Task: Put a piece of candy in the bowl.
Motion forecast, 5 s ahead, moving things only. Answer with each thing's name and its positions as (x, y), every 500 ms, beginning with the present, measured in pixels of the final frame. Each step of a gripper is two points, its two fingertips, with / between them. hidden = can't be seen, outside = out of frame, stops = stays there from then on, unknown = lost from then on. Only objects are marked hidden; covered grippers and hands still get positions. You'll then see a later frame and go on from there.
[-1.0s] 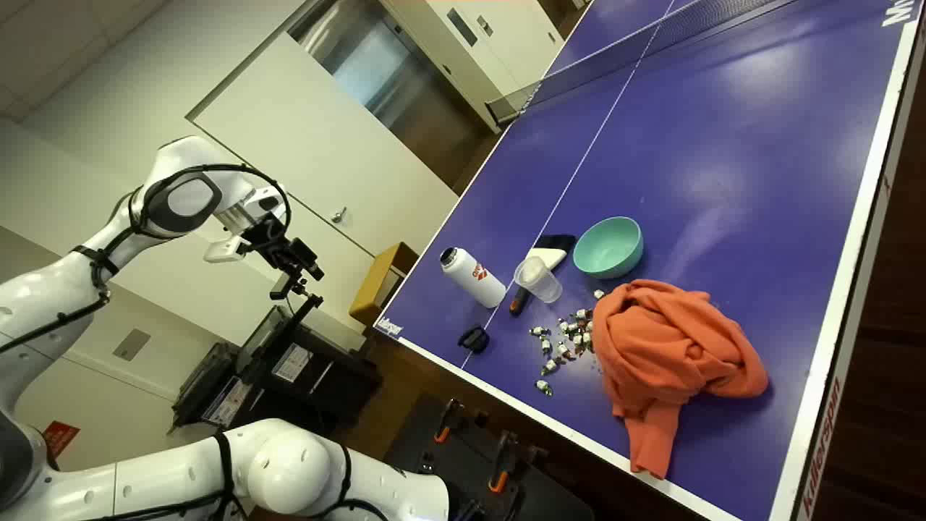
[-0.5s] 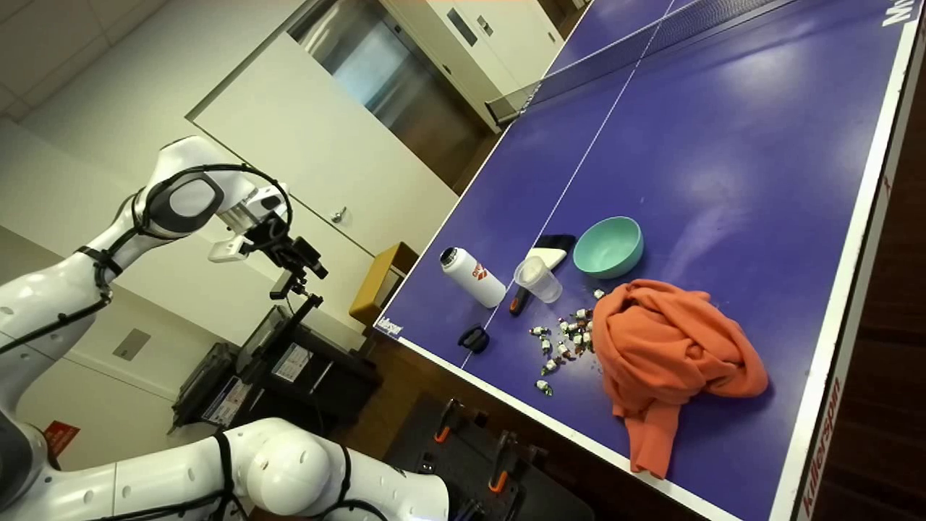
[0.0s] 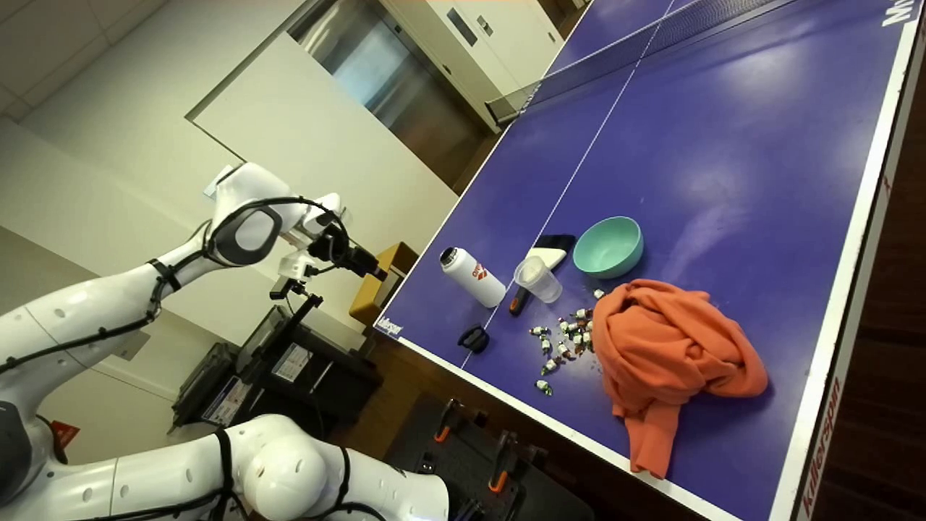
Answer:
white and green wrapped candy: (538, 331) (538, 331) (538, 331) (538, 331) (538, 331) (538, 331) (538, 331) (538, 331) (541, 327) (545, 322) (535, 308)
gripper: (384, 276)/(365, 273) (442, 314)/(426, 303) (442, 313)/(427, 301) (472, 312)/(461, 289) (506, 337)/(503, 308) (506, 353)/(505, 325) (514, 354)/(512, 327) (527, 344)/(524, 318) (535, 338)/(533, 321) (536, 325)/(536, 324) (527, 312)/(527, 312)

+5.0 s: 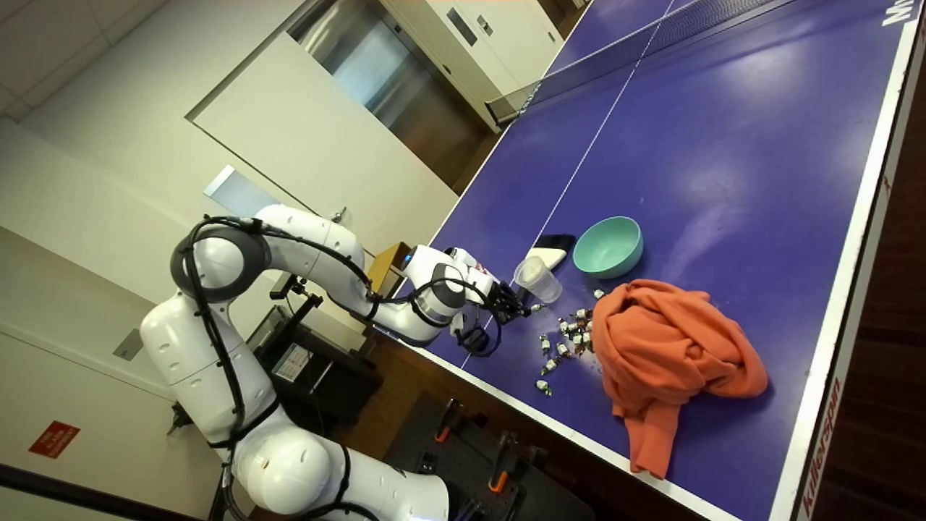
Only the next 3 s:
white and green wrapped candy: (535, 308) (522, 256) (538, 247) (568, 230) (588, 219) (605, 228) (622, 240)
gripper: (527, 312)/(527, 312) (511, 263)/(510, 263) (530, 251)/(530, 251) (561, 237)/(561, 237) (581, 224)/(581, 223) (587, 226)/(584, 213) (585, 229)/(578, 201)

